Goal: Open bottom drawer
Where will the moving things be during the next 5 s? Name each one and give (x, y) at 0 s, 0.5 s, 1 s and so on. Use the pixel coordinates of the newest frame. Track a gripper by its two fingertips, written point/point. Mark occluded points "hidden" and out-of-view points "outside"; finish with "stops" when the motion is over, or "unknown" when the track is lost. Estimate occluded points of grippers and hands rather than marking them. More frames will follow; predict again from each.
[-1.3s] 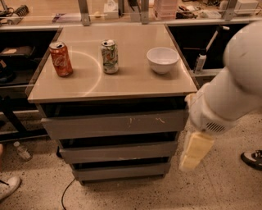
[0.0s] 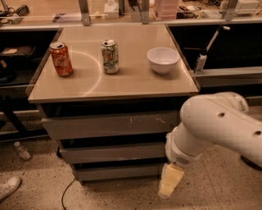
robot gripper with yellow fingers: (163, 196)/(168, 138) (154, 196)/(163, 144) (145, 195)/(157, 150) (143, 194)/(155, 153) (145, 192)/(157, 155) (145, 193)/(157, 158) (144, 196)/(155, 163) (143, 199)/(154, 167) (142, 198)/(152, 167) (141, 196)/(151, 167) (142, 194)/(152, 165)

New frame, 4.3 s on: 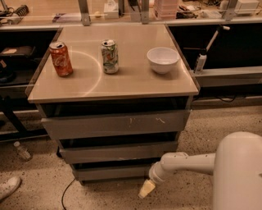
gray drawer: (122, 170) (122, 170) (122, 170) (122, 170) (122, 170) (121, 172) (121, 174) (122, 181) (122, 184) stops
robot gripper with yellow fingers: (140, 197)/(151, 167) (141, 195)/(152, 166) (142, 192)/(153, 164) (143, 190)/(153, 164) (142, 189)/(152, 164) (142, 191)/(151, 166) (143, 195)/(152, 171) (147, 204)/(156, 180) (148, 208)/(157, 184) (149, 208)/(157, 185) (154, 208)/(160, 189)

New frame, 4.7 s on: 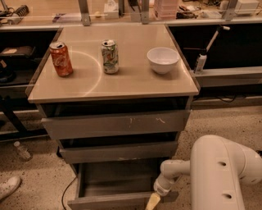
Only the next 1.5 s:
gray drawer: (122, 185) (122, 186) (123, 189) (123, 191)
robot gripper with yellow fingers: (149, 208)/(156, 185) (156, 208)/(162, 191) (162, 208)/(167, 201) outside

